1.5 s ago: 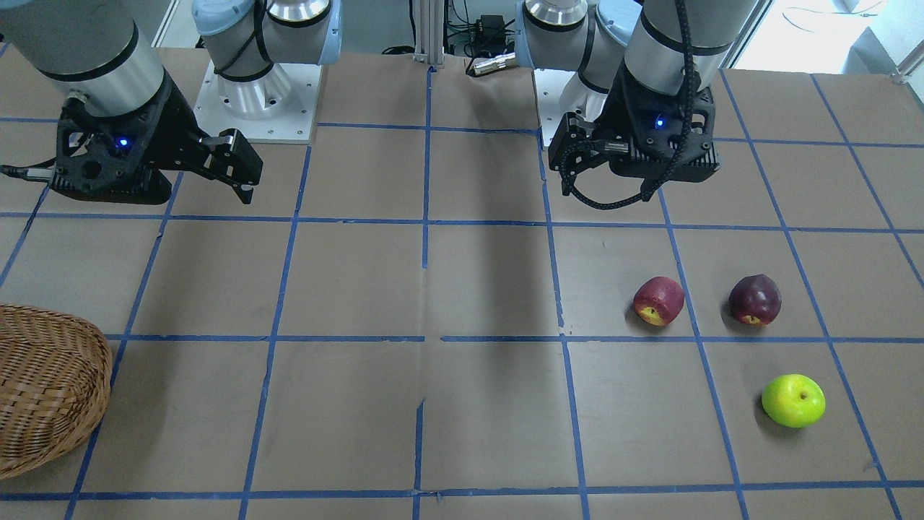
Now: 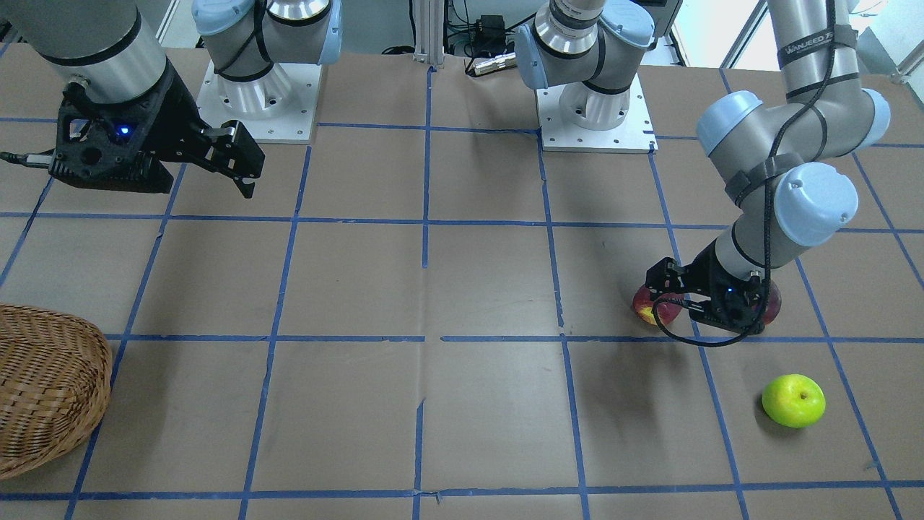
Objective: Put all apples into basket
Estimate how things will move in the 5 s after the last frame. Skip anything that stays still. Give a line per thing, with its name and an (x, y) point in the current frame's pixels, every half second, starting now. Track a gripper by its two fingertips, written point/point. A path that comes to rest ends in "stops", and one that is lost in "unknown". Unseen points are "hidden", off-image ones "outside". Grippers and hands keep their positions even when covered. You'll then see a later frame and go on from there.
red apple: (658, 300) (656, 301) (654, 302) (631, 303) (583, 304) (463, 301) (414, 303) (411, 307) (409, 311) stops
robot's left gripper: (704, 310)/(652, 296) (684, 309)/(636, 294) (676, 307)/(630, 290) (673, 311)/(632, 297) (598, 304)/(553, 295) (468, 294)/(422, 294) (431, 301)/(385, 301) (465, 299)/(410, 299) (607, 291)/(548, 289) (755, 303)/(699, 298) (797, 307)/(746, 297)
robot's right gripper: (249, 193)/(174, 188) (247, 194)/(172, 189) (247, 193)/(172, 189) (244, 194)/(169, 190) (244, 194)/(168, 190) (242, 198)/(166, 194) (239, 205)/(163, 200) (241, 210)/(167, 205) (248, 222)/(177, 216) (306, 287)/(246, 274) (406, 304)/(351, 296)

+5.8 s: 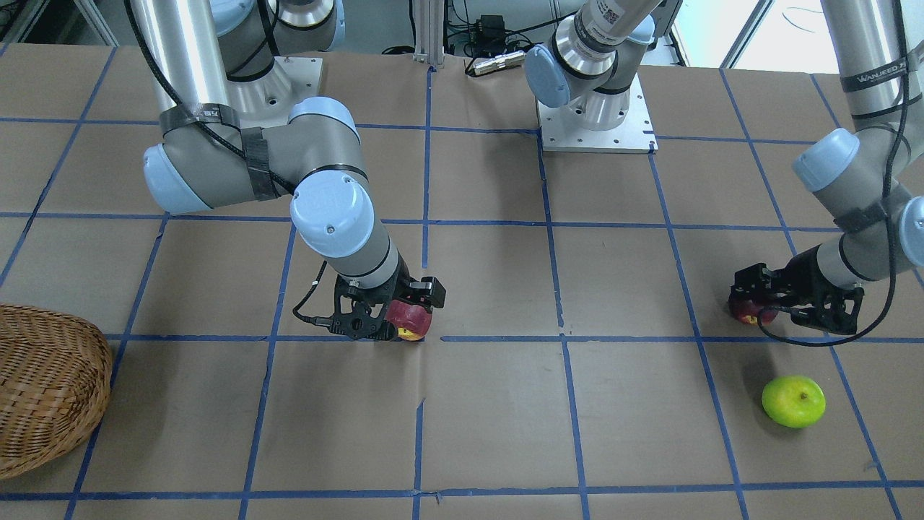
red apple: (409, 316) (409, 317) (408, 317) (379, 318) (308, 321) hidden hidden hidden hidden hidden hidden
dark red apple: (754, 300) (758, 297) (737, 287) (671, 279) (548, 288) (467, 303) (415, 314) stops
robot's left gripper: (777, 304)/(732, 293) (776, 303)/(738, 294) (768, 289)/(726, 277) (701, 275)/(656, 266) (551, 282)/(506, 283) (453, 303)/(410, 308) (436, 306)/(392, 309) (480, 298)/(425, 301) (651, 312)/(592, 309) (774, 351)/(716, 346) (822, 386)/(766, 380)
robot's right gripper: (429, 308)/(377, 301) (430, 314)/(380, 307) (431, 328)/(384, 321) (416, 323)/(374, 316) (277, 346)/(229, 334) (39, 345)/outside outside outside outside outside (131, 376)/(65, 360)

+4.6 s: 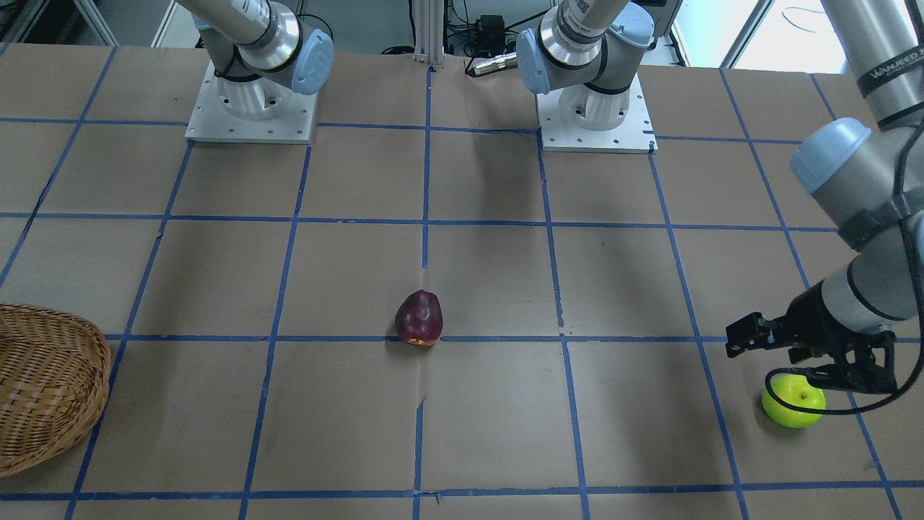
dark red apple: (419, 318) (419, 318) (419, 318) (419, 318) (419, 318) (387, 323) (313, 335) (238, 346) hidden hidden hidden
green apple: (793, 400) (793, 400) (792, 399) (782, 388) (772, 376) (730, 364) (641, 349) (553, 335) (500, 331) (460, 331) (421, 331)
robot's left gripper: (786, 357)/(729, 351) (826, 389)/(770, 384) (829, 399)/(776, 395) (817, 404)/(766, 400) (826, 392)/(775, 384) (763, 357)/(711, 347) (693, 328)/(642, 325) (593, 324)/(542, 326) (481, 320)/(431, 329) (441, 322)/(394, 331) (440, 323)/(386, 330)
robot's right gripper: outside (175, 375)/(112, 357) (379, 347)/(324, 324) (439, 336)/(390, 314) (443, 323)/(396, 303) (442, 324)/(397, 306) (440, 332)/(398, 315) (328, 348)/(281, 327) (96, 355)/(40, 339) outside outside

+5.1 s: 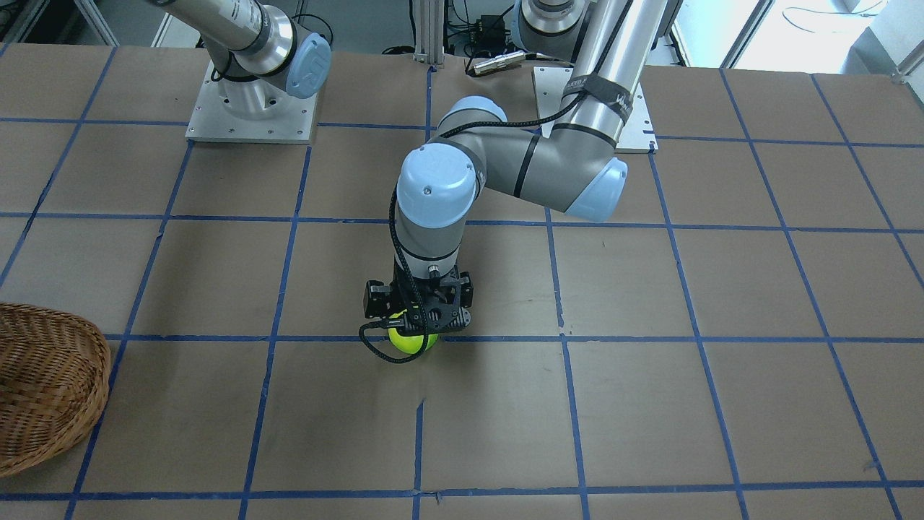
green apple: (411, 331) (412, 329) (413, 328) (413, 328) (413, 329) (413, 330) (413, 331) (412, 333) (412, 336) (309, 331) (150, 323)
robot's left gripper: (444, 316)/(388, 322) (512, 278)/(449, 278) (588, 235)/(520, 236) (652, 216)/(583, 217) (666, 211)/(597, 212) stops
robot's right gripper: outside outside (39, 338)/outside (295, 323)/(239, 300) (414, 326)/(362, 302) (437, 324)/(387, 304) (440, 329)/(392, 310) (439, 327)/(391, 308) (438, 334)/(395, 316) (408, 339)/(362, 319) (216, 321)/(161, 304)

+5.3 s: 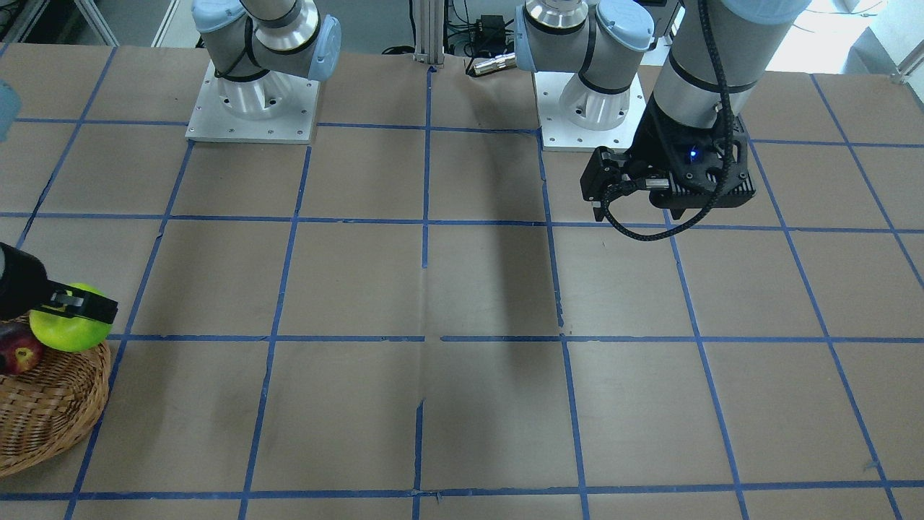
green apple: (69, 319) (47, 349) (24, 380) (18, 399) (14, 416) (12, 430) stops
robot's right gripper: (118, 317)/(59, 303) (59, 361)/(1, 349) (52, 379)/outside (54, 380)/outside (61, 314)/outside (136, 234)/(71, 217) (252, 186)/(188, 166) (263, 162)/(197, 148) (245, 157)/(178, 146) stops

